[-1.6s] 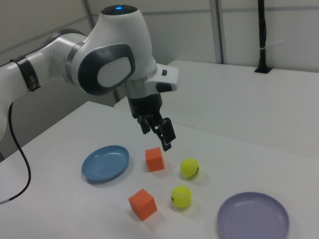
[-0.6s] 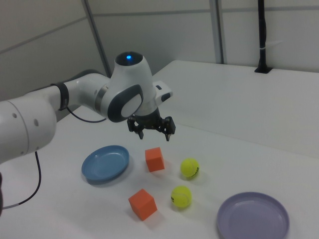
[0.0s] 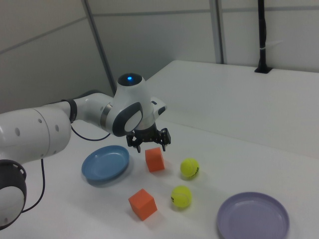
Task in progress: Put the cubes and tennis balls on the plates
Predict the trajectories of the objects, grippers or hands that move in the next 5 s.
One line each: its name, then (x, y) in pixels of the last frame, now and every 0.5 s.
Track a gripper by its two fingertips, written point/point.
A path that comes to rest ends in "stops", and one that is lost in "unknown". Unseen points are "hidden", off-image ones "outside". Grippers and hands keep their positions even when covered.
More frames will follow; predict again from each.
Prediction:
orange cube: (155, 159) (150, 153) (146, 147) (142, 141) (114, 146) (98, 152) (99, 160) (101, 161) (102, 161) (102, 161) hidden
gripper: (164, 150)/(141, 151) (166, 159)/(144, 161) (164, 162)/(148, 163) (149, 142)/(134, 143) (116, 141)/(102, 144) (107, 150)/(93, 153) (109, 150)/(88, 150) (136, 157)/(121, 148) (147, 189)/(135, 177) (144, 202)/(132, 188) (145, 208)/(134, 194)

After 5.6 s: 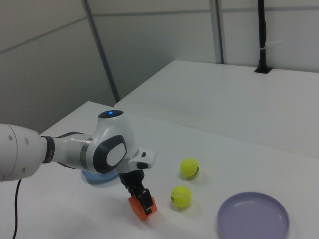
orange cube: (143, 205) (128, 175) (114, 145) (101, 151) (98, 152) (98, 151) (97, 151) (102, 157) (109, 165) stops
gripper: (149, 213)/(137, 200) (151, 193)/(142, 184) (120, 149)/(110, 143) (106, 154)/(96, 148) (105, 154)/(96, 149) (101, 156)/(87, 149) (98, 151)/(86, 143) (100, 145)/(87, 136) (113, 130)/(102, 121) (163, 164)/(151, 153) (179, 188)/(165, 175)

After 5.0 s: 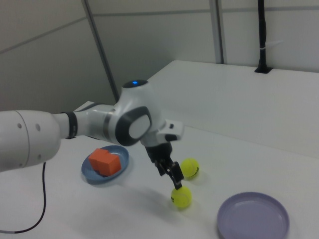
yellow tennis ball: (181, 197) (187, 197) (192, 198) (194, 200) (203, 194) (217, 183) (239, 204) (240, 205) stops
gripper: (179, 188)/(165, 175) (190, 208)/(174, 194) (189, 205)/(171, 192) (199, 209)/(181, 196) (200, 211)/(187, 200) (221, 194)/(208, 182) (244, 217)/(231, 203) (252, 210)/(234, 192) (218, 167)/(200, 151) (193, 164)/(178, 149) (194, 169)/(180, 155)

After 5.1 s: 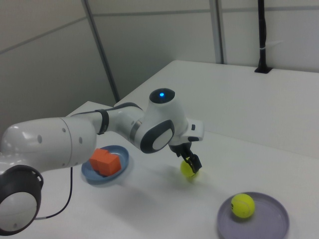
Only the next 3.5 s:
yellow tennis ball: (189, 168) (216, 180) (243, 193) (270, 206) (272, 210) (274, 213) stops
gripper: (196, 171)/(181, 157) (197, 176)/(186, 165) (239, 165)/(228, 151) (277, 219)/(266, 201) (272, 222)/(258, 200) (220, 169)/(203, 149) (173, 148)/(153, 134) (161, 151)/(142, 137)

